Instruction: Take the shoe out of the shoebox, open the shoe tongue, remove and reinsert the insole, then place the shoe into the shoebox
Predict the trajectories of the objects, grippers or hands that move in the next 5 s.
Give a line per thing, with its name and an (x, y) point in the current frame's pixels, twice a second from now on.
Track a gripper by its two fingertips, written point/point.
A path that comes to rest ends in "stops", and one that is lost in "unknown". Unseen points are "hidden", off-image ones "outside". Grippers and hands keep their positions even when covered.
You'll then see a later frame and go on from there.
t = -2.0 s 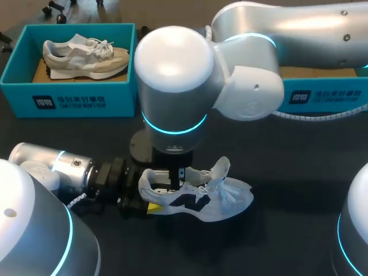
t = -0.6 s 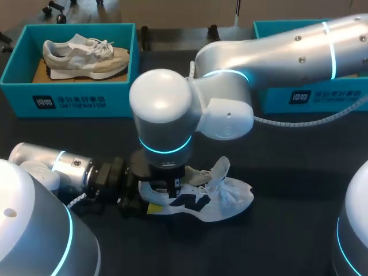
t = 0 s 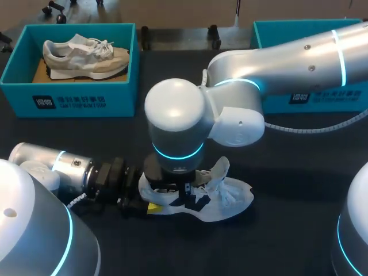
robot's right gripper: (183, 188)/(183, 188) (190, 190)/(190, 184) (193, 196)/(194, 186) (193, 197)/(193, 195) (190, 198)/(190, 198) (191, 188)/(191, 188) (198, 181)/(198, 181) (198, 181)/(198, 177) (187, 181)/(187, 173) (183, 185)/(183, 178) (188, 191)/(188, 181)

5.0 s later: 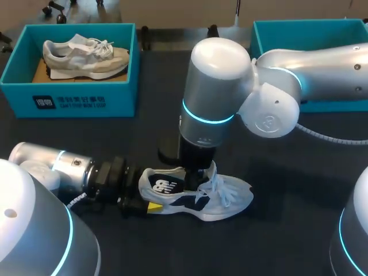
black insole with white logo: (195, 192) (195, 192) (195, 190) (193, 188) (186, 188) (181, 186) stops
robot's right gripper: (188, 191)/(188, 181) (186, 189)/(186, 188) (190, 189)/(190, 188) (191, 184)/(191, 183) (180, 183)/(180, 182) (176, 185)/(172, 172) (178, 175)/(174, 162) (170, 178)/(167, 167) (168, 181)/(166, 169) (170, 186)/(169, 176) (167, 187)/(167, 180)

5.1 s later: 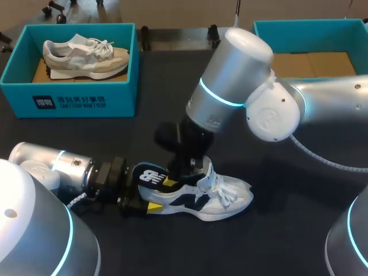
black insole with white logo: (180, 185) (171, 182) (167, 179) (145, 161) (136, 144) (137, 139) (152, 136) (174, 124) (203, 106) (223, 96) (236, 93)
robot's right gripper: (167, 185)/(167, 182) (158, 181)/(158, 180) (153, 178)/(153, 177) (124, 153)/(124, 152) (124, 143)/(124, 142) (123, 135)/(123, 134) (144, 132)/(144, 131) (162, 114)/(161, 113) (199, 102)/(198, 101) (213, 86)/(213, 85) (221, 81)/(221, 80)

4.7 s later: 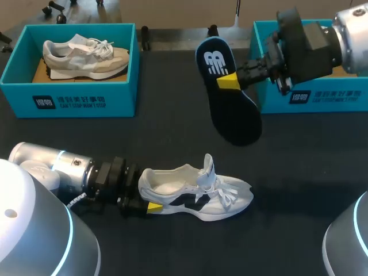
black insole with white logo: (229, 93) (240, 94) (250, 94) stops
robot's left gripper: (167, 183)/(162, 206) (167, 183)/(162, 206) (167, 183)/(162, 206) (167, 183)/(162, 206) (167, 183)/(162, 206) (167, 182)/(162, 206) (162, 181)/(156, 206) (153, 182)/(147, 206) (137, 174)/(130, 200) (137, 174)/(131, 201) (139, 170)/(135, 198)
robot's right gripper: (219, 83)/(219, 82) (227, 74)/(227, 73) (241, 84)/(241, 83) (246, 81)/(246, 80) stops

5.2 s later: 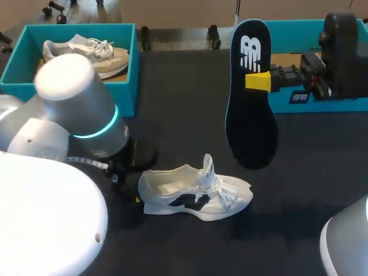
white sneaker with black logo: (196, 193) (196, 193) (196, 193) (196, 193) (196, 193) (196, 193) (194, 188) (182, 187) (170, 188) (170, 195) (170, 201)
robot's left gripper: (138, 171)/(136, 200) (146, 163)/(143, 192) (161, 149)/(158, 179) (178, 147)/(176, 176) (186, 158)/(185, 184) (187, 170)/(186, 181) (186, 172)/(186, 173) (182, 168)/(181, 169) (172, 164)/(171, 165) (178, 176)/(177, 177) (178, 183)/(177, 184)

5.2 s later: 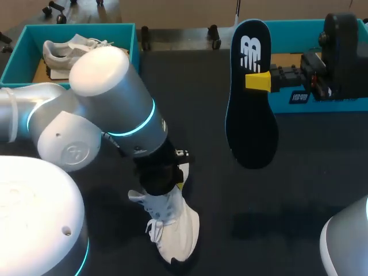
white sneaker with black logo: (170, 204) (173, 206) (176, 205) (179, 204) stops
black insole with white logo: (252, 95) (252, 95) (252, 95) (252, 95) (252, 95) (252, 95) (252, 95) (252, 95) (252, 95) (251, 92) (248, 82)
robot's left gripper: (179, 186)/(178, 186) (183, 190)/(182, 190) (189, 190)/(188, 190) (193, 189)/(192, 189) (198, 186)/(192, 186) (216, 162)/(190, 170) (205, 122)/(183, 141) (188, 98)/(177, 122) (165, 83)/(162, 110) (158, 78)/(157, 106) (158, 77)/(157, 106)
robot's right gripper: (246, 81)/(246, 81) (246, 81)/(246, 81) (246, 81)/(246, 81) (246, 81)/(246, 81) (246, 81)/(246, 81) (246, 81)/(246, 81) (246, 81)/(246, 81) (246, 81)/(246, 81) (246, 81)/(246, 81) (247, 81)/(247, 80) (237, 56)/(237, 56)

